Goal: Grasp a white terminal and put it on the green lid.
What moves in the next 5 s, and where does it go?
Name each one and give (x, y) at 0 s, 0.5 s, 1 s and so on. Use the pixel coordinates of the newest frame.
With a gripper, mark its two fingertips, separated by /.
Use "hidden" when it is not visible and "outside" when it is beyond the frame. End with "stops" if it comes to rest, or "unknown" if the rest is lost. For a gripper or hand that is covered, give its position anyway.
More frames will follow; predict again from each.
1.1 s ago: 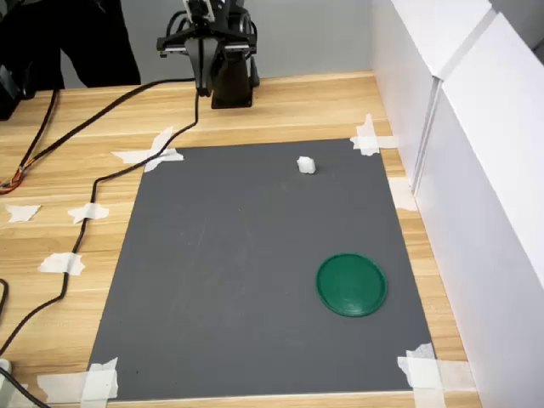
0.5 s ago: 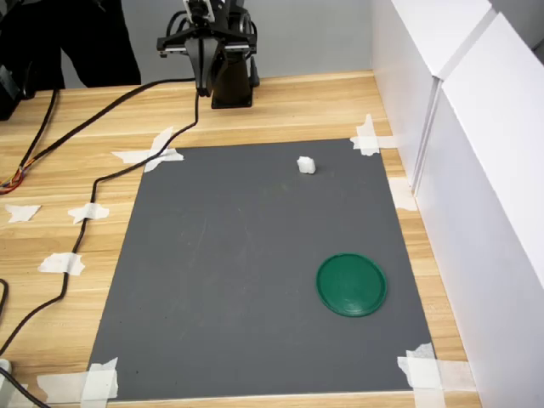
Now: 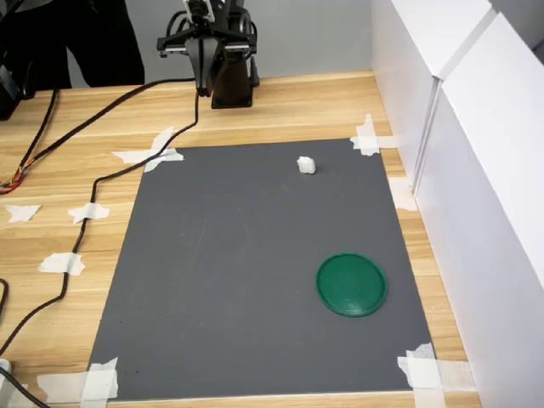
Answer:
white terminal: (306, 165) (306, 165) (306, 165) (306, 165) (306, 165) (306, 165) (306, 165) (307, 165) (309, 164) (315, 183) (332, 230)
gripper: (206, 95)/(206, 95) (205, 92)/(205, 92) (222, 94)/(222, 94) (257, 99)/(220, 113) (304, 100)/(263, 124) (331, 133)/(288, 153) (330, 147)/(287, 163) (327, 155)/(288, 170) (311, 161)/(304, 164) (314, 155)/(308, 158) (344, 180)/(337, 184)

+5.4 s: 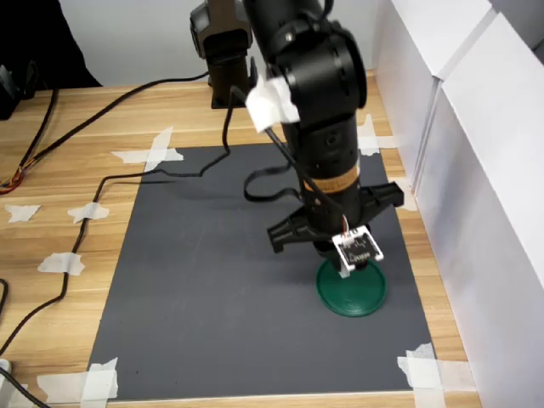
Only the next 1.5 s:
white terminal: (346, 267) (353, 277) (341, 281) (336, 284)
gripper: (345, 256)/(336, 259) (353, 270)/(345, 274) (366, 269)/(327, 288) (341, 197)/(305, 212)

